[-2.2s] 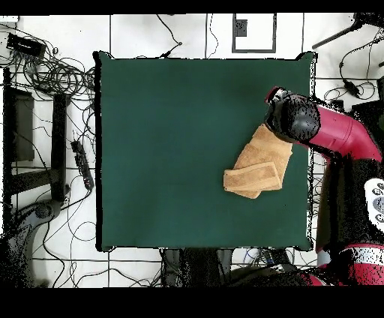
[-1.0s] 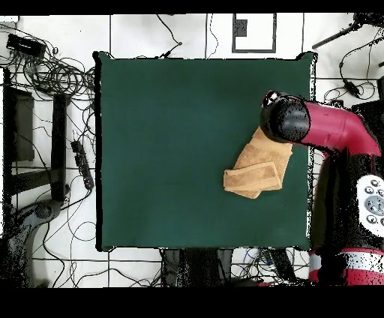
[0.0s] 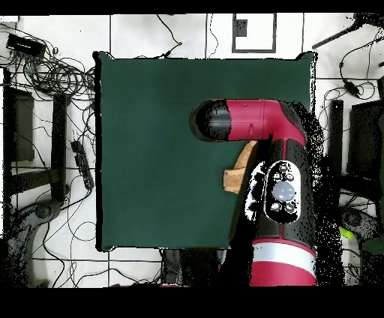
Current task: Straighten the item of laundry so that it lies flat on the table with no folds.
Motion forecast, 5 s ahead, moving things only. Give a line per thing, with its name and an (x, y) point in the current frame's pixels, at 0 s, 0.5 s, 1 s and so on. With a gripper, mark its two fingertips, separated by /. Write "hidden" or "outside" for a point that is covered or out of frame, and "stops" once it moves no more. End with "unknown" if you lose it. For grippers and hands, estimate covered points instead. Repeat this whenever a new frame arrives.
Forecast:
gripper: (233, 109)/(246, 112) (235, 134)/(247, 137) (241, 158)/(253, 162) (240, 165)/(251, 168) (242, 157)/(251, 161) (243, 152)/(253, 155) (246, 157)/(256, 160) (241, 162)/(251, 165) (232, 165)/(241, 168) (233, 169)/(242, 172) (234, 170)/(243, 172)

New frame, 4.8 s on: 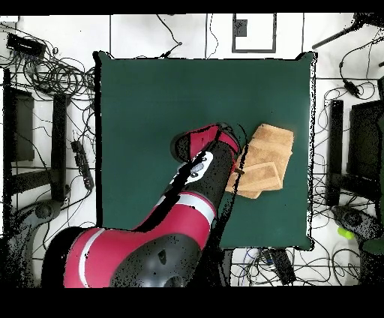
gripper: (233, 169)/(242, 172) (234, 170)/(244, 172) (238, 172)/(247, 175) (240, 172)/(250, 175) (247, 173)/(247, 173) (247, 172)/(249, 173) (243, 171)/(254, 175) (243, 174)/(253, 178) (240, 169)/(250, 172) (239, 167)/(249, 170) (238, 167)/(248, 170)

